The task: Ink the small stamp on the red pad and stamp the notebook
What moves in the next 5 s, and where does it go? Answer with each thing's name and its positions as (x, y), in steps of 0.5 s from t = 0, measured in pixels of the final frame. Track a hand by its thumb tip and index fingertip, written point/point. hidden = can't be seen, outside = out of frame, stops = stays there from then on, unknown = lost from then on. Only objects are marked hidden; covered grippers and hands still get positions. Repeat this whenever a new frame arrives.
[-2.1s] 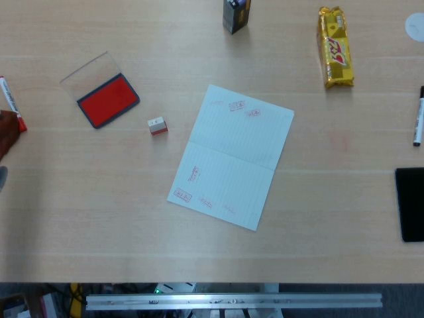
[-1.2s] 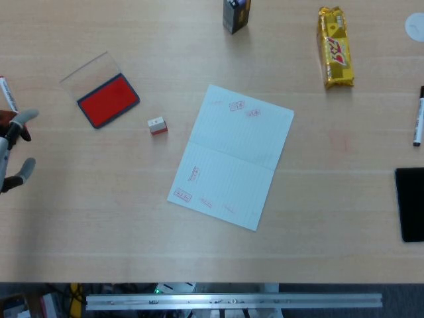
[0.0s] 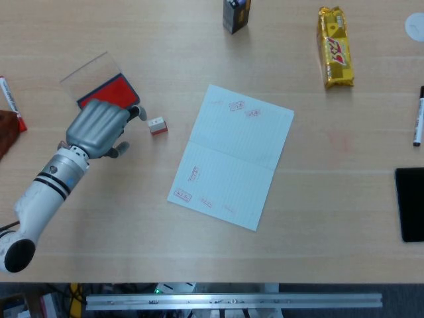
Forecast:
small white and red stamp: (158, 126) (158, 126) (158, 126) (158, 129) (160, 134) (160, 135) (160, 135) (160, 135) (160, 135) (161, 135) (149, 121)
grey five-fingered robot hand: (127, 144)/(144, 119) (136, 139)/(153, 114) (142, 139)/(158, 116) (146, 142)/(161, 121) (151, 146)/(164, 128) (155, 144)/(167, 130) (155, 141)/(166, 130) (156, 140)/(165, 129) (156, 139)/(164, 129) (156, 139)/(165, 129) (144, 125)/(154, 115)

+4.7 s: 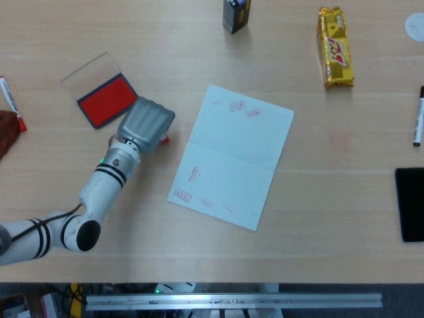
small white and red stamp: (162, 134) (141, 112) (124, 97) (117, 93) (116, 93) (125, 92) (165, 117) (196, 146) (201, 151) stops
grey five-fingered robot hand: (156, 138)/(166, 129) (135, 116)/(146, 107) (118, 101)/(129, 92) (111, 97)/(123, 87) (111, 97)/(123, 87) (118, 95)/(131, 85) (158, 120)/(172, 110) (189, 148)/(204, 139) (195, 152)/(210, 146) (193, 153)/(208, 146) (192, 153)/(206, 147)

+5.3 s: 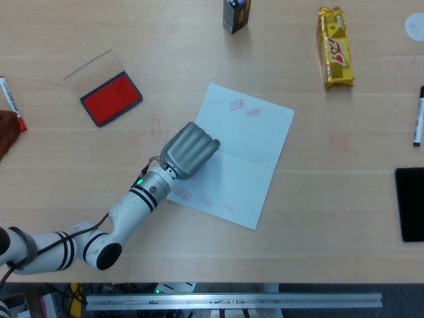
small white and red stamp: (198, 152) (198, 148) (210, 169) (214, 179) (213, 180) (213, 181) (213, 178) (211, 171) (211, 161) stops
grey five-fingered robot hand: (192, 153)/(206, 146) (192, 150)/(207, 143) (204, 170)/(221, 162) (207, 180)/(224, 174) (206, 182)/(224, 177) (207, 183)/(224, 178) (207, 180)/(224, 174) (205, 173)/(223, 164) (205, 163)/(222, 156) (204, 161)/(220, 154) (203, 160)/(219, 154)

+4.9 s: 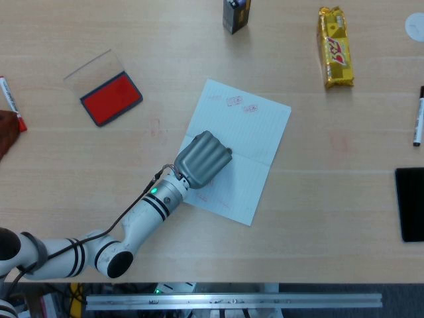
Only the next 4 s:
small white and red stamp: (210, 158) (207, 158) (180, 136) (156, 144) (150, 144) stops
grey five-fingered robot hand: (204, 160)/(220, 154) (201, 160)/(217, 153) (173, 139)/(187, 126) (150, 147)/(165, 136) (143, 147)/(159, 136) (141, 149)/(160, 134) (138, 149)/(159, 126) (101, 133)/(114, 102) (47, 141)/(56, 117)

